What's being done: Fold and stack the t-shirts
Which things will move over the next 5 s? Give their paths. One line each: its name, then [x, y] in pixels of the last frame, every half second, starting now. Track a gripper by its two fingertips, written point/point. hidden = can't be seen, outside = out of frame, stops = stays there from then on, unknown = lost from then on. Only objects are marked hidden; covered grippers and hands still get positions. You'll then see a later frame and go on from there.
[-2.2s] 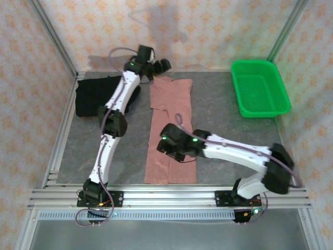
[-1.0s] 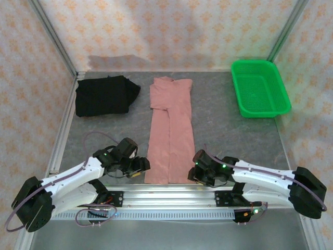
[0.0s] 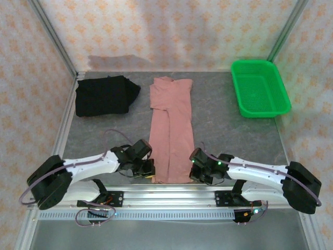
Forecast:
pink t-shirt: [171, 131] [170, 127] [169, 118] [169, 111] stops
robot's left gripper: [154, 174]/[154, 174] [152, 167]/[152, 167] [151, 125]/[151, 125] [150, 115]/[154, 114] [138, 76]/[148, 69] [152, 130]/[152, 130] [159, 114]/[159, 114] [143, 81]/[154, 75] [139, 137]/[149, 131] [143, 141]/[151, 135] [148, 139]/[149, 138]
robot's right gripper: [193, 178]/[193, 178] [189, 163]/[189, 163] [191, 127]/[191, 127] [186, 114]/[192, 117] [194, 89]/[198, 92] [181, 129]/[181, 129] [178, 114]/[178, 115] [185, 87]/[194, 96] [189, 133]/[197, 142] [183, 136]/[189, 144] [183, 134]/[183, 134]

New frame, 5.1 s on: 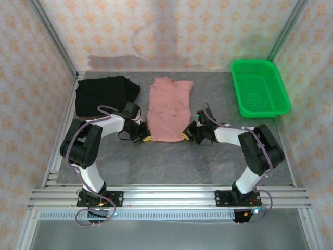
pink t-shirt: [169, 111] [172, 122] [172, 131] [174, 122] [174, 118] [174, 118] [174, 118] [174, 118] [174, 118] [164, 106] [145, 86]
robot's left gripper: [150, 137]/[150, 137] [147, 153]/[147, 153] [147, 149]/[147, 149] [153, 110]/[153, 110] [151, 85]/[159, 78] [136, 94]/[148, 86] [145, 120]/[158, 114] [154, 118]/[166, 115] [161, 119]/[163, 118] [154, 103]/[155, 103] [142, 73]/[143, 73]
robot's right gripper: [183, 134]/[184, 134] [185, 151]/[185, 151] [188, 151]/[188, 152] [193, 116]/[193, 116] [195, 85]/[202, 95] [205, 103]/[213, 114] [198, 127]/[207, 138] [199, 123]/[208, 133] [200, 116]/[209, 126] [201, 113]/[211, 124] [201, 112]/[211, 124]

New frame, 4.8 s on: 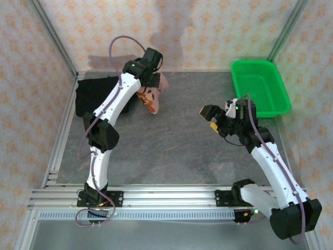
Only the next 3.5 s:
pink t-shirt: [152, 90] [133, 82] [117, 81] [111, 90] stops
robot's left gripper: [149, 81]/[150, 81] [131, 69]/[131, 69] [109, 72]/[110, 72] [71, 85]/[89, 79] [58, 84]/[76, 71] [84, 133]/[102, 125] [90, 125]/[108, 119] [98, 119]/[117, 116]
robot's right gripper: [201, 112]/[211, 124] [200, 112]/[210, 124] [199, 108]/[208, 121] [195, 105]/[205, 118] [208, 107]/[222, 118] [232, 127]/[249, 137] [233, 122]/[250, 129] [228, 113]/[245, 119]

